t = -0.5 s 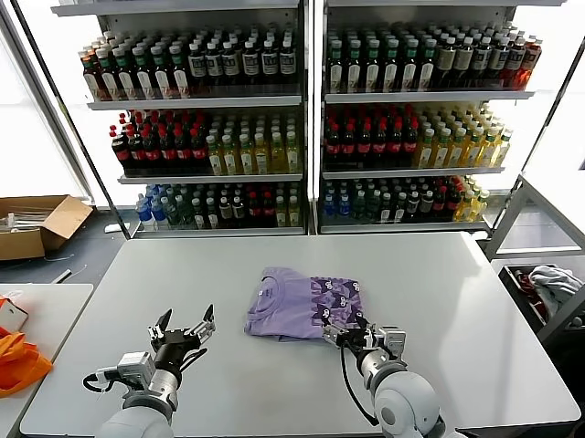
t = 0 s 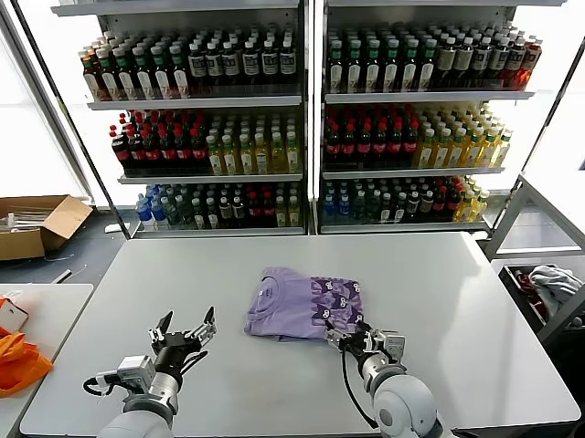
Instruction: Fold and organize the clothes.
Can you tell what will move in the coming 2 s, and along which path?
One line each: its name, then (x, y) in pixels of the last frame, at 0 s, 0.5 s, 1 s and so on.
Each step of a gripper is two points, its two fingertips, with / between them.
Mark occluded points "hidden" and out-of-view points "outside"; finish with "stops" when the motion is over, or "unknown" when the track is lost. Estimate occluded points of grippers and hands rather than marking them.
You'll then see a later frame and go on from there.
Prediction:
robot's left gripper: (171, 313)/(210, 308) (168, 313)/(207, 308) (158, 299)/(199, 296) (156, 291)/(199, 291) (153, 292)/(196, 292)
robot's right gripper: (359, 323)/(326, 322) (373, 309)/(338, 310) (420, 300)/(381, 302) (438, 300)/(397, 301) (437, 301)/(396, 303)

